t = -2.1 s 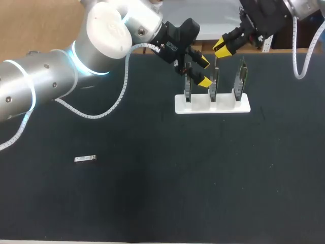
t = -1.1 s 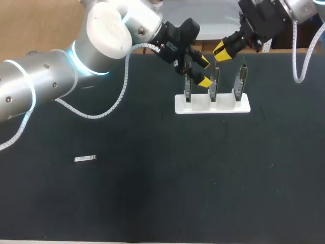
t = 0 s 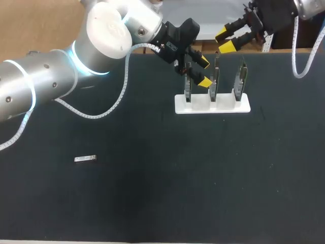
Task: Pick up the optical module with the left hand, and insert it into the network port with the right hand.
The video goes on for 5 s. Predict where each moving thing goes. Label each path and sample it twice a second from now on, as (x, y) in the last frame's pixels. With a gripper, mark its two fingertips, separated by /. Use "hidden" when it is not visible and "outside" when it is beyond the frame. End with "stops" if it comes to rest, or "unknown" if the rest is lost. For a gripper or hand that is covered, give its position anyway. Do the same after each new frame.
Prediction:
small silver optical module: (216, 60) (216, 60) (216, 60) (216, 63) (216, 67) stops
robot's right gripper: (220, 51)/(216, 41) (217, 47)/(216, 47) (216, 50)/(216, 50) (217, 55)/(216, 55) (216, 59)/(216, 59) (217, 60)/(216, 60) (216, 60)/(216, 60) (218, 51)/(218, 51) (237, 50)/(237, 50) (252, 51)/(252, 51) (257, 54)/(257, 54)

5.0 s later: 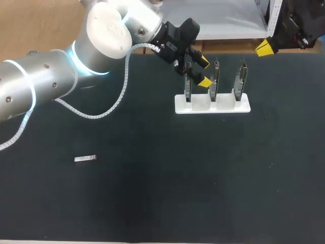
robot's left gripper: (207, 67)/(209, 84) (207, 67)/(209, 84) (207, 66)/(209, 83) (205, 55)/(207, 73) (196, 35)/(200, 54) (160, 34)/(162, 56) (119, 57)/(120, 79) (89, 86)/(90, 110) (81, 105)/(82, 131) (79, 124)/(80, 149) (79, 141)/(79, 167)
robot's right gripper: (257, 54)/(257, 54) (258, 55)/(256, 53) (261, 62)/(254, 48) stops

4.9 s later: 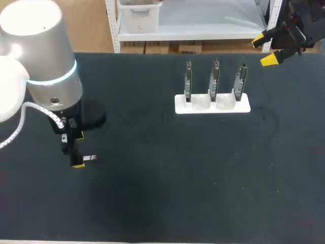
small silver optical module: (85, 159) (85, 159) (85, 159) (87, 151) (90, 142) (92, 133) (98, 73) (114, 38) (144, 23) (175, 20) (206, 19)
robot's left gripper: (79, 138)/(80, 164) (78, 147)/(78, 173) (78, 153)/(76, 179) (79, 156)/(79, 177) (77, 163)/(77, 166) (84, 139)/(84, 142) (92, 77)/(94, 80) (110, 44)/(112, 47) (142, 32)/(143, 35) (173, 25)/(174, 28) (206, 26)/(207, 29)

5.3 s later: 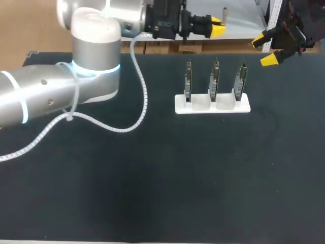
small silver optical module: (224, 18) (234, 25) (244, 33) (248, 38) (248, 42) (249, 45) (250, 46) stops
robot's left gripper: (224, 28)/(224, 30) (240, 34)/(241, 36) (246, 43)/(247, 45) (245, 49)/(246, 51) (247, 52)/(248, 55) (248, 55)/(249, 57) stops
robot's right gripper: (261, 63)/(253, 46) (261, 63)/(253, 46) (261, 63)/(253, 46) (261, 63)/(253, 46) (261, 63)/(253, 46) (261, 63)/(253, 46) (261, 63)/(253, 46) (262, 52)/(255, 34) (259, 51)/(252, 34) (256, 51)/(248, 33) (252, 47)/(248, 39)

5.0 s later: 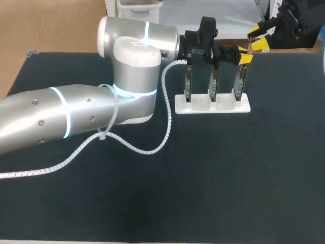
small silver optical module: (251, 47) (251, 47) (251, 47) (251, 47) (251, 47) (251, 47) (251, 47) (250, 49) (248, 51) (245, 54) (245, 56)
robot's left gripper: (249, 56)/(250, 58) (249, 54)/(251, 60) (244, 51)/(251, 68) (238, 51)/(244, 71) (236, 57)/(241, 76) (235, 60)/(240, 79) (235, 64)/(240, 82) stops
robot's right gripper: (252, 47)/(248, 39) (251, 44)/(249, 41) (252, 43)/(251, 40) (252, 43)/(251, 40) (253, 42)/(251, 39) (253, 42)/(252, 40) (253, 43)/(251, 40) (252, 44)/(251, 41) (249, 48)/(248, 46) (246, 50)/(245, 47) (246, 52)/(245, 49)

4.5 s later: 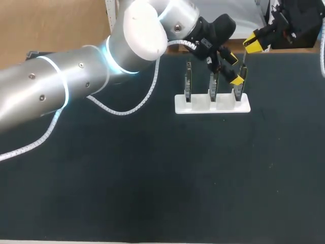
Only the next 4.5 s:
small silver optical module: (245, 54) (245, 56) (244, 59) (243, 61) (243, 63) (243, 66) (243, 66) (243, 67) (243, 69) (243, 70)
robot's right gripper: (246, 50)/(245, 47) (246, 52)/(245, 49) (246, 54)/(244, 52) (245, 57)/(244, 55) (244, 59)/(243, 56) (246, 60)/(241, 47) (249, 59)/(244, 48) (244, 56)/(244, 55) (244, 59)/(244, 59) (244, 60)/(244, 60)

